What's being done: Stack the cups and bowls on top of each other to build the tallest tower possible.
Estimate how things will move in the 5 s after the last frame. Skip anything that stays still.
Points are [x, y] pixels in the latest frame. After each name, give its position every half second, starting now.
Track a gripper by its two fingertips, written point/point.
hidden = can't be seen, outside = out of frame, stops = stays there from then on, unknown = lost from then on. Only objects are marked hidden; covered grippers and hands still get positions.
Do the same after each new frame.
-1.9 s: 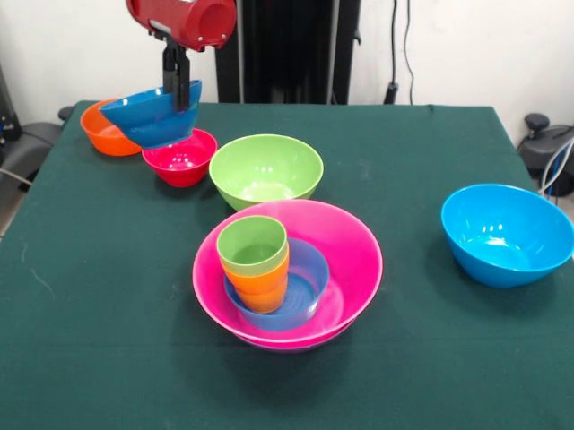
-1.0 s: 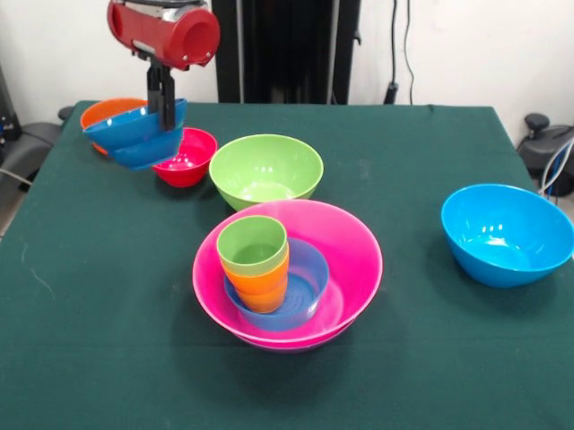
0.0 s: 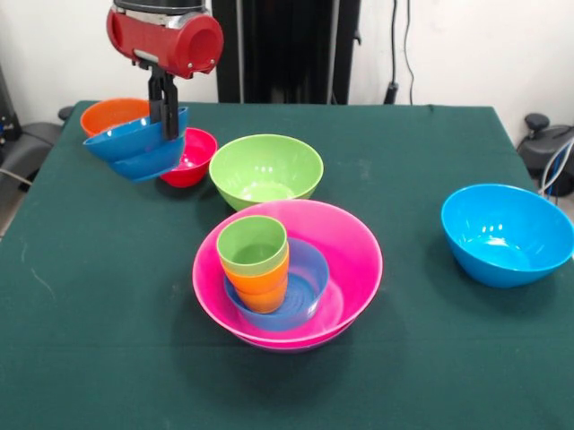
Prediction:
small blue bowl: [139, 143] [140, 153] [137, 150] [158, 130] [177, 114] [185, 108] [181, 112] [169, 114] [156, 113] stops
gripper: [165, 136]/[165, 136] [164, 149]/[164, 149] [160, 146]/[160, 146] [180, 126]/[180, 126] [201, 109]/[201, 109] [212, 104]/[212, 104] [204, 108]/[204, 108] [192, 114]/[192, 114] [176, 112]/[176, 112] stops

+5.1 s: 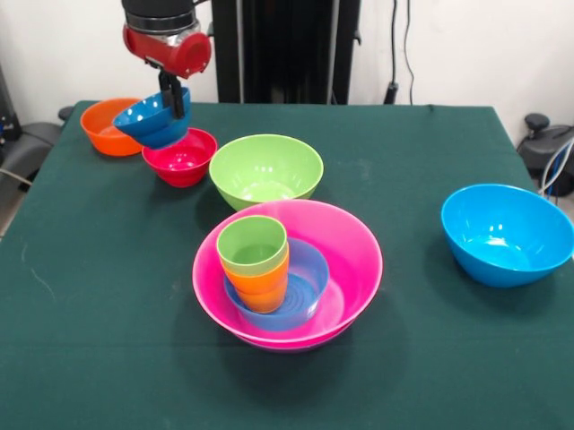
small blue bowl: [154, 117] [166, 116] [181, 108] [178, 97] [164, 89] [169, 104] [178, 150] stops
gripper: [175, 116]/[175, 116] [187, 114]/[187, 114] [203, 106]/[203, 106] [195, 95]/[195, 95] [180, 86]/[180, 86] [189, 91]/[177, 84] [194, 93]/[175, 83] [196, 93]/[177, 84] [210, 104]/[189, 95] [202, 118]/[180, 108] [182, 133]/[161, 122]

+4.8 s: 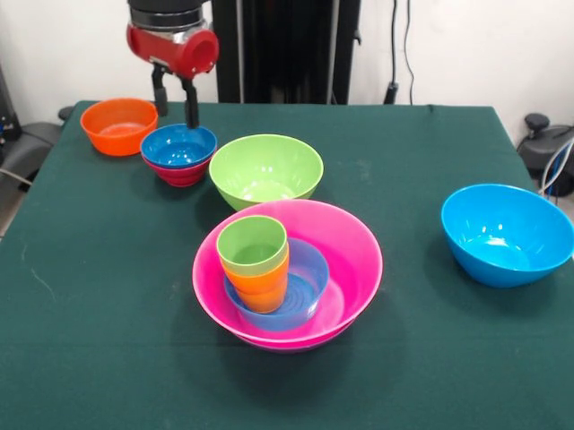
gripper: [190, 125]/[168, 115] [181, 144]/[163, 133] [187, 165]/[173, 152] [183, 182]/[172, 169] [172, 178]/[162, 165] [151, 159]/[143, 146] [146, 142]/[139, 129] [166, 139]/[159, 126] [176, 152]/[169, 139] [183, 163]/[178, 150] [197, 172]/[191, 159]

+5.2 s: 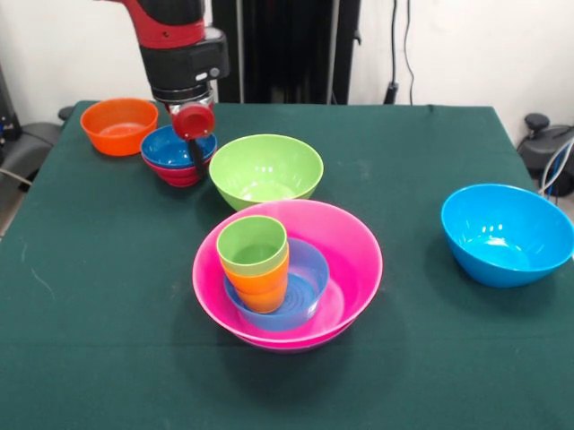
small blue bowl: [178, 150] [178, 150] [178, 150] [178, 150] [178, 149] [177, 147] [176, 145] [174, 144] [170, 145] [169, 139] [170, 123]
small pinkish-red bowl: [179, 157] [179, 157] [179, 157] [179, 157] [179, 157] [177, 155] [176, 154] [175, 153] [171, 155] [170, 152] [171, 138]
gripper: [200, 176]/[195, 163] [203, 179]/[198, 166] [198, 178]/[193, 165] [194, 178]/[190, 165] [195, 178]/[190, 165] [198, 181]/[193, 168] [191, 179]/[188, 171] [190, 179]/[187, 172] [182, 173]/[180, 169] [181, 158]/[180, 158] [186, 142]/[185, 142]

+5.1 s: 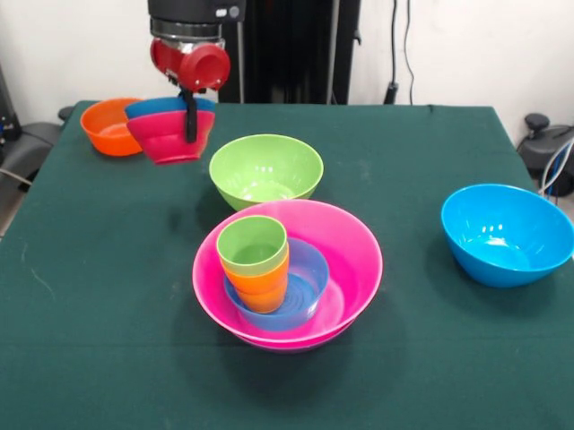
small blue bowl: [170, 120] [190, 107] [206, 116] [204, 131] [199, 148] [211, 164] [223, 174] [226, 176] [233, 177] [237, 165] [230, 142]
small pinkish-red bowl: [171, 135] [192, 124] [208, 134] [206, 150] [201, 166] [212, 182] [225, 191] [228, 192] [234, 193] [240, 181] [233, 159]
gripper: [187, 139]/[186, 139] [212, 128]/[211, 127] [233, 136]/[232, 136] [225, 156]/[225, 156] [222, 172]/[221, 172] [233, 185]/[233, 185] [249, 195]/[248, 195] [251, 196]/[251, 196] [256, 200]/[255, 199] [263, 186]/[262, 185] [256, 163]/[256, 163]

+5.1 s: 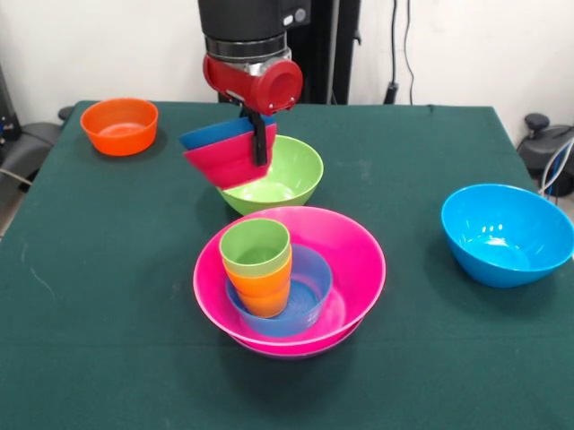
small blue bowl: [230, 140] [215, 141] [202, 149] [218, 171] [232, 182] [237, 191] [239, 199] [240, 207] [243, 213] stops
small pinkish-red bowl: [232, 157] [218, 160] [205, 169] [221, 191] [235, 201] [240, 209] [242, 215] [242, 221] [245, 227] stops
gripper: [255, 162]/[255, 162] [242, 165]/[241, 164] [228, 173]/[228, 173] [247, 197]/[247, 197] [260, 208]/[260, 208] [265, 216]/[264, 215] [268, 221]/[267, 221] [279, 231]/[257, 216] [299, 235]/[273, 219] [302, 233]/[276, 218] [287, 218]/[262, 201]

